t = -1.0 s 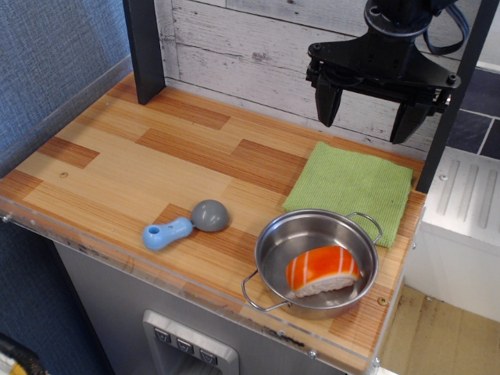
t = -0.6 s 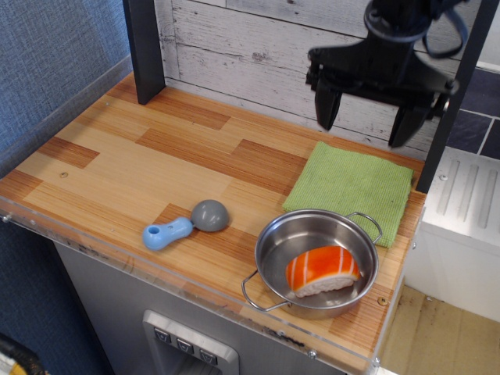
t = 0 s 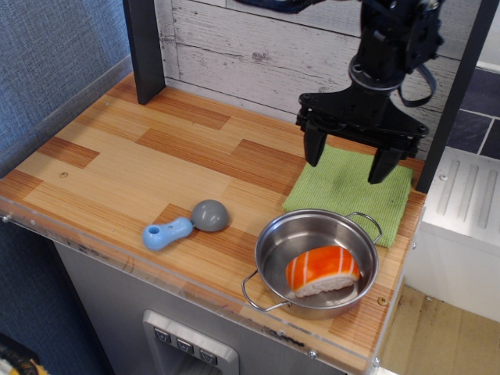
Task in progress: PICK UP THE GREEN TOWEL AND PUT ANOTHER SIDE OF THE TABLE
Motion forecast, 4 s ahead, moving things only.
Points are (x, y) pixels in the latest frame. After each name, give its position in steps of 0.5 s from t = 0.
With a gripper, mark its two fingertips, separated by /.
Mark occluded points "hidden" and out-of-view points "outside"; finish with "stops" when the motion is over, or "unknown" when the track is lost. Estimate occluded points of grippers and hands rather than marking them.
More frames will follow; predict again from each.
green towel: (351, 192) (351, 192) (351, 192) (345, 189) (299, 170) (242, 148) (221, 140) stops
black robot gripper: (312, 166)/(373, 184) (313, 185)/(370, 200) (322, 198)/(377, 213) (315, 194)/(370, 209) (271, 176)/(323, 186) (216, 154)/(265, 159) (195, 147)/(243, 151) (194, 138)/(245, 142) (190, 96)/(247, 99)

